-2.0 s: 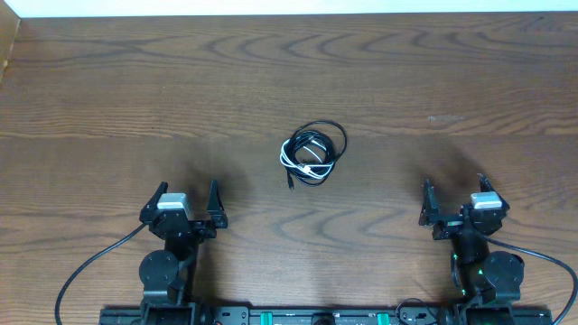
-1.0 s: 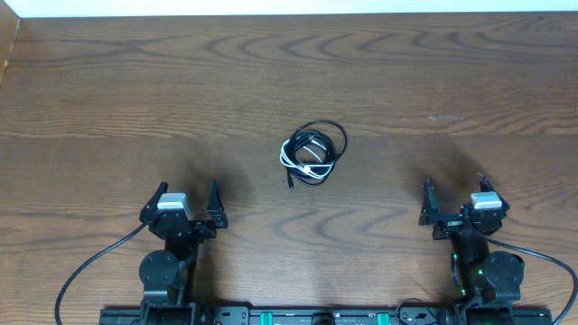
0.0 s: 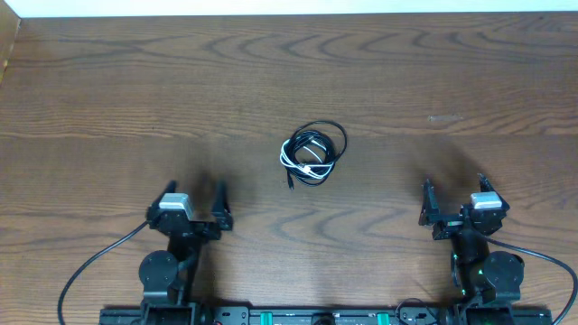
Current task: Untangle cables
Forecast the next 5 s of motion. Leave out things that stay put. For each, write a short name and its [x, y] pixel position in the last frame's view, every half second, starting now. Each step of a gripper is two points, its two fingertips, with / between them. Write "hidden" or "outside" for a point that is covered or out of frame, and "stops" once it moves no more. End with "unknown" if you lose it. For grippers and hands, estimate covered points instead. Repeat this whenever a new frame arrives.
left gripper: [173, 181]/[221, 181] [209, 172]/[239, 174] [244, 164]/[257, 168] [273, 156]/[274, 167] [279, 148]/[283, 181] [292, 140]/[294, 172] [310, 152]/[312, 183] [316, 137]/[312, 155] [312, 144]/[302, 167] [319, 148]/[301, 170] [320, 151]/[306, 168]

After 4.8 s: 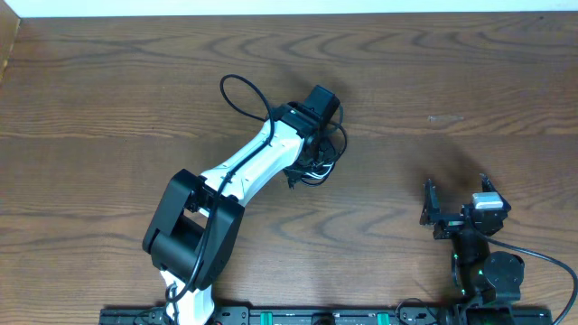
white cable: [304, 162] [308, 162] [314, 164] [314, 169] [304, 177] [304, 177] [304, 177] [304, 177] [304, 177] [311, 165] [316, 156]
black cable: [314, 153] [316, 153] [319, 157] [320, 162] [315, 162] [315, 162] [315, 162] [315, 162] [314, 163] [314, 159] [323, 164]
left gripper: [322, 150]/[304, 171] [317, 154]/[308, 165] [318, 152]/[312, 159] [322, 145]/[310, 156] [322, 143]/[298, 164] [322, 153]/[298, 173] [322, 158]/[299, 177] [321, 161]/[300, 176] [312, 166]/[305, 172] [314, 150]/[310, 155] [316, 132]/[313, 137]

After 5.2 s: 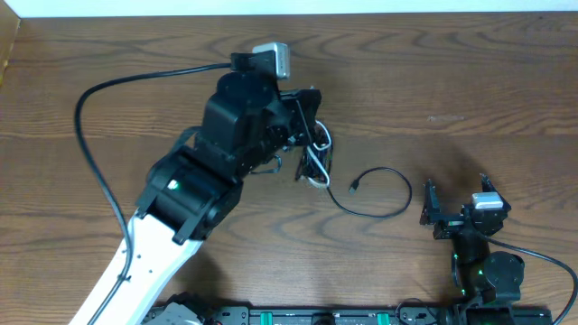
white cable: [317, 154] [315, 161] [311, 160] [306, 162] [302, 164] [302, 164] [302, 164] [302, 164] [302, 164] [302, 164] [311, 145]
black cable: [334, 172] [334, 172] [334, 172] [334, 172] [334, 172] [334, 172] [334, 172] [334, 172] [334, 172] [334, 172] [334, 159]
left gripper: [316, 122]/[313, 127] [313, 132]/[310, 138] [298, 129]/[296, 134] [293, 144]/[291, 151] [293, 149]/[292, 155] stops
right gripper: [429, 180]/[482, 174] [429, 180]/[482, 174] [429, 180]/[482, 174] [420, 182]/[474, 175] [402, 207]/[429, 176] [417, 212]/[412, 174] [399, 208]/[381, 173] [341, 198]/[330, 173] [335, 188]/[327, 168] [330, 179]/[324, 163] [335, 140]/[332, 132]

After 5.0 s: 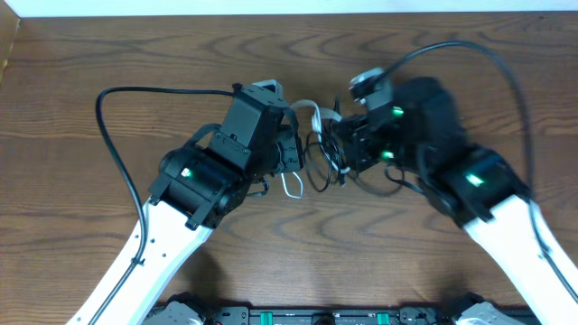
white cable: [312, 143] [315, 153] [323, 158] [341, 153] [341, 173] [341, 174] [341, 174] [341, 174] [338, 151] [332, 107] [398, 95]
black cable: [334, 157] [338, 173] [343, 181] [346, 175] [348, 177] [349, 180] [349, 180] stops
left gripper: [298, 149]/[296, 155] [299, 147]/[299, 172] [300, 146]/[301, 183] stops
right gripper: [336, 135]/[333, 127] [345, 106]/[342, 97] [355, 95]/[353, 82] [367, 118]/[367, 94] [374, 136]/[379, 99] [335, 159]/[334, 125] [332, 165]/[330, 140] [332, 169]/[329, 155] [341, 143]/[337, 135] [356, 91]/[353, 82] [439, 81]/[437, 73]

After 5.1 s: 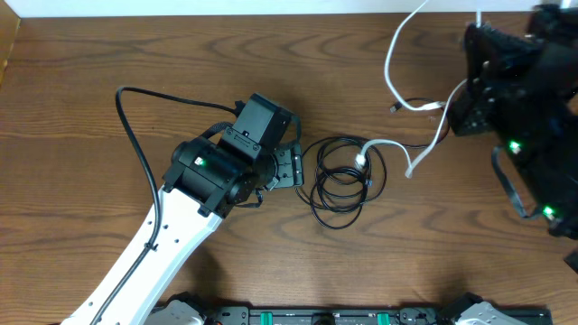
white cable: [423, 96] [379, 119] [322, 144] [279, 186] [262, 208] [255, 205] [251, 198] [246, 191] [272, 189] [232, 164] [202, 130]
left gripper: [300, 147]/[301, 184] [279, 137]/[285, 172] [244, 120]/[260, 152] [253, 124]/[253, 153] [271, 134]/[260, 173] [266, 137]/[262, 177] [261, 144]/[257, 176] [256, 150]/[251, 175] [244, 153]/[240, 159] [210, 144]/[206, 151] [184, 129]/[181, 135]
right gripper: [467, 83]/[466, 74] [390, 108]/[389, 100] [322, 119]/[320, 113] [281, 168]/[279, 163] [261, 200]/[260, 194] [254, 194]/[252, 188] [251, 182]/[249, 176] [248, 171]/[247, 164] [292, 151]/[296, 127] [334, 171]/[314, 142] [332, 185]/[315, 151]

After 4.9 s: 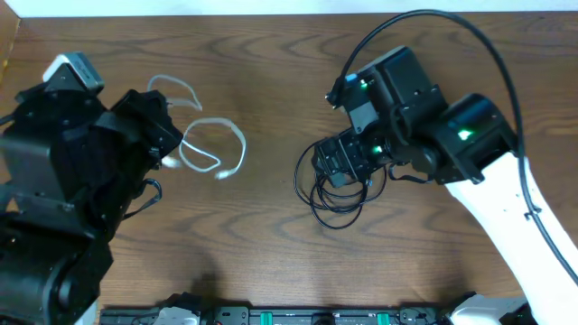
white cable: [199, 134] [217, 117] [235, 101] [262, 74] [291, 44] [256, 49] [160, 56] [158, 58] [158, 58] [160, 53] [162, 51]
left gripper: [182, 135]/[179, 140] [195, 108]/[191, 114] [208, 81]/[203, 87] [228, 45]/[224, 51] [250, 8]/[247, 12] outside [72, 22]/[92, 48] [123, 34]/[133, 60] [159, 47]/[164, 73] [157, 56]/[160, 67] [149, 51]/[151, 59]
right gripper: [332, 184]/[315, 149] [328, 191]/[314, 157] [324, 197]/[314, 165] stops

